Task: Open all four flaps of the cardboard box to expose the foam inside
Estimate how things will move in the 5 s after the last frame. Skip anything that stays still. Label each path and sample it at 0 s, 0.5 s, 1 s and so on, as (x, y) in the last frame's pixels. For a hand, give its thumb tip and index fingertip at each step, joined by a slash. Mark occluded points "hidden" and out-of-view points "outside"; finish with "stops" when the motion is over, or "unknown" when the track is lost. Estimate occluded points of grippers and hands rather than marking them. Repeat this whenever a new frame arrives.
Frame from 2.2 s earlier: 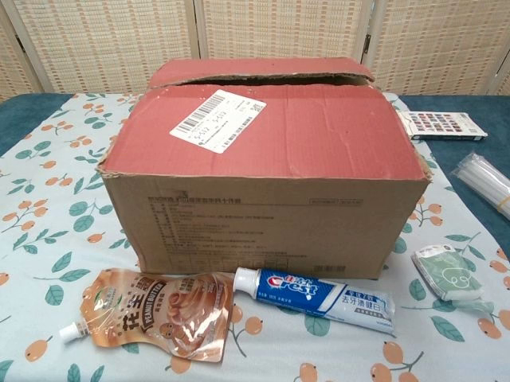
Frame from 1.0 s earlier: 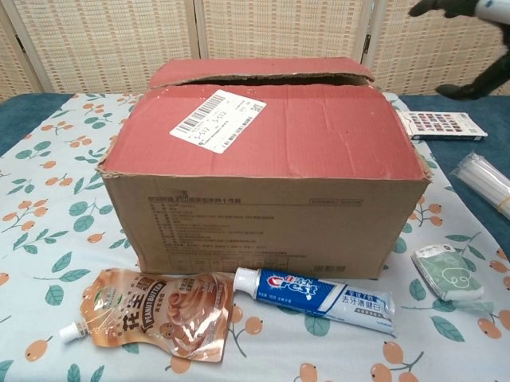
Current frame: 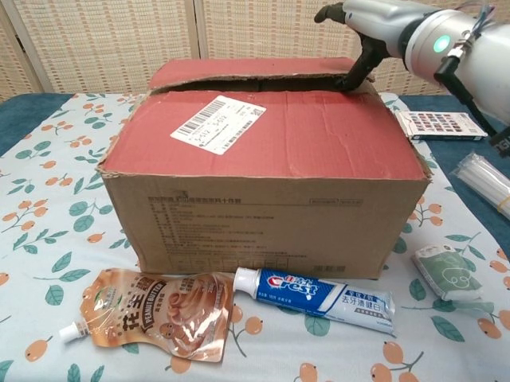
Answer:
cardboard box with red flaps: (263, 167) (263, 160) (263, 159) (263, 166) (263, 167) (263, 167) (263, 167) (263, 167) (262, 168) (254, 161) (252, 157)
blue Crest toothpaste tube: (315, 298) (315, 298) (315, 298) (315, 298) (315, 298) (315, 298) (315, 298) (315, 298) (315, 299) (315, 310) (316, 312)
right robot hand: (335, 84)/(316, 20) (331, 33)/(316, 4) (331, 1)/(318, 0) (334, 6)/(323, 0) (355, 13)/(339, 0) (386, 15)/(360, 0) (378, 36)/(351, 31) (377, 47)/(339, 42) (398, 12)/(343, 8) outside outside

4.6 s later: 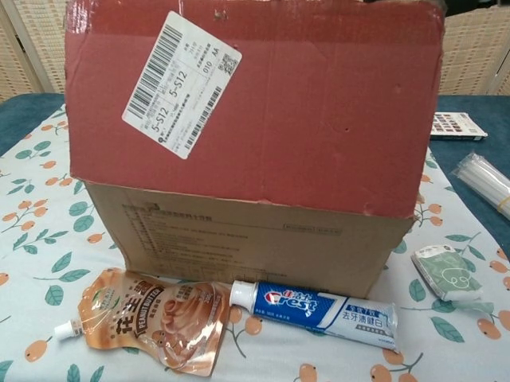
cardboard box with red flaps: (253, 159) (251, 157) (249, 194) (245, 211) (244, 214) (243, 215) (243, 215) (243, 215) (243, 215) (244, 214) (245, 211)
right robot hand: outside outside (414, 0)/(356, 2) (374, 11)/(354, 15) (304, 38)/(311, 39) (239, 67)/(265, 65) (219, 87)/(247, 85) (216, 98)/(245, 95) (229, 104)/(257, 100) (237, 83)/(266, 81) (268, 22)/(296, 19)

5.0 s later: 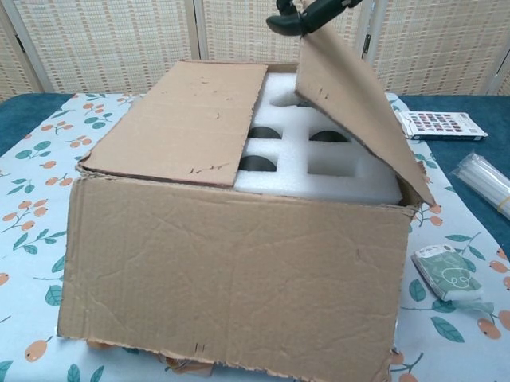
right robot hand: (268, 22)/(296, 19) outside outside (496, 25)/(506, 10) outside outside outside outside outside outside outside
left robot hand: outside outside outside outside outside (108, 60)/(162, 96) (239, 67)/(261, 114) (251, 70)/(260, 113) (239, 68)/(245, 110) (238, 76)/(242, 117) (241, 83)/(241, 123)

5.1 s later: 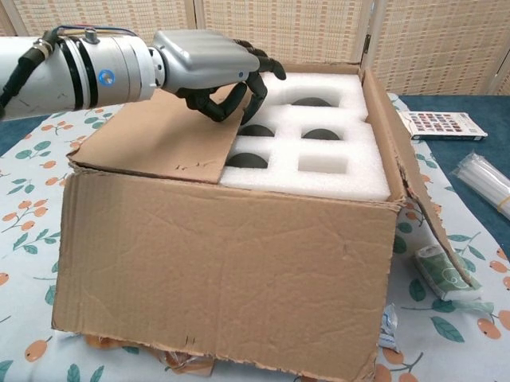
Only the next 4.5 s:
cardboard box with red flaps: (238, 211) (236, 209) (232, 205) (231, 203) (228, 198) (228, 197) (223, 197) (228, 207) stops
left robot hand: (242, 84)/(241, 124) (235, 72)/(233, 112) (220, 50)/(218, 92) (203, 9)/(202, 53) outside outside outside outside outside outside

